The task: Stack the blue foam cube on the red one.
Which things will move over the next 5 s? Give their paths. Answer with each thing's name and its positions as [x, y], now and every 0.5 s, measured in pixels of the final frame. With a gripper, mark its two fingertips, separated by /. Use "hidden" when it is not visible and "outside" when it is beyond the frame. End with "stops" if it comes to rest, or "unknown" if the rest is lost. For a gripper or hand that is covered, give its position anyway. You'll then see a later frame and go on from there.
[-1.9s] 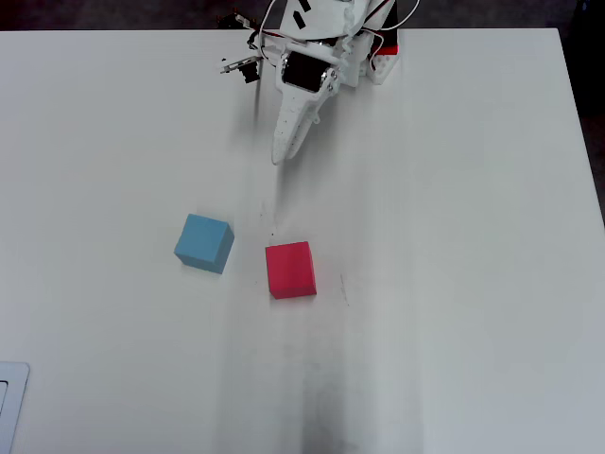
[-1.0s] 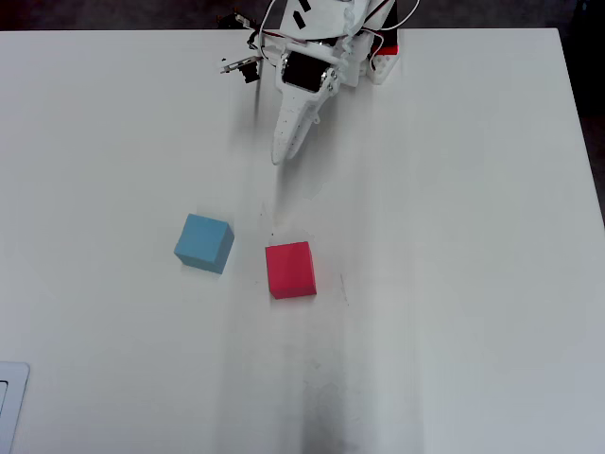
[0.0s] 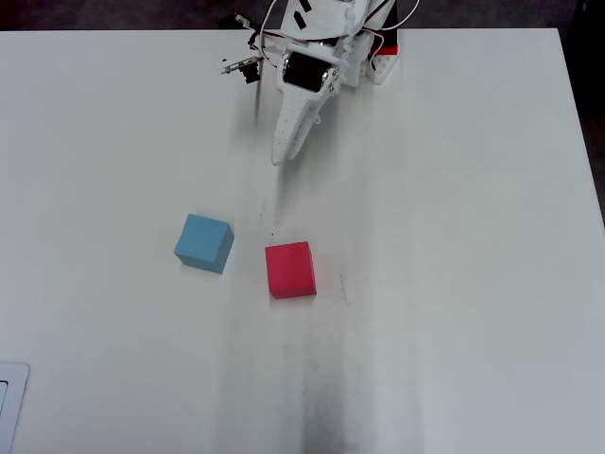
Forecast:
blue foam cube: [204, 243] [204, 243] [204, 243] [204, 243] [204, 243] [204, 243] [204, 243] [201, 241] [199, 237] [235, 243] [271, 250]
gripper: [290, 162]/[284, 162] [272, 154]/[263, 156] [200, 152]/[182, 164] [181, 178]/[154, 210] [203, 222]/[185, 257] [210, 229]/[195, 258] [205, 230]/[195, 247] [202, 233]/[195, 245] [205, 213]/[196, 224] [290, 204]/[285, 216] [285, 225]/[280, 237]

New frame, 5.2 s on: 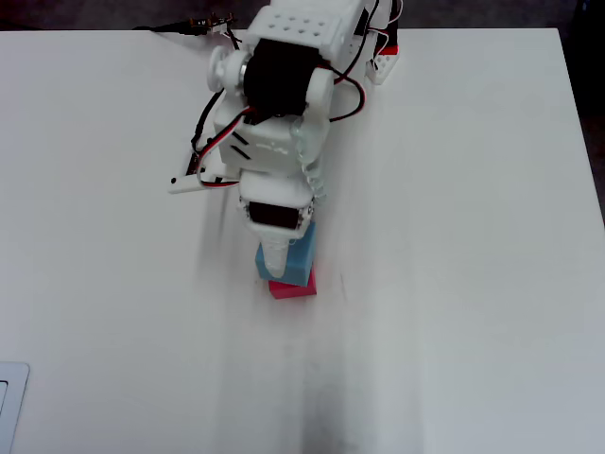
gripper: [287, 231]/[282, 244] [288, 242]/[284, 254] [286, 241]/[277, 262] [287, 206]/[275, 228] [277, 145]/[274, 146] [299, 159]/[299, 159] [312, 161]/[312, 161] [307, 164]/[307, 164] stops

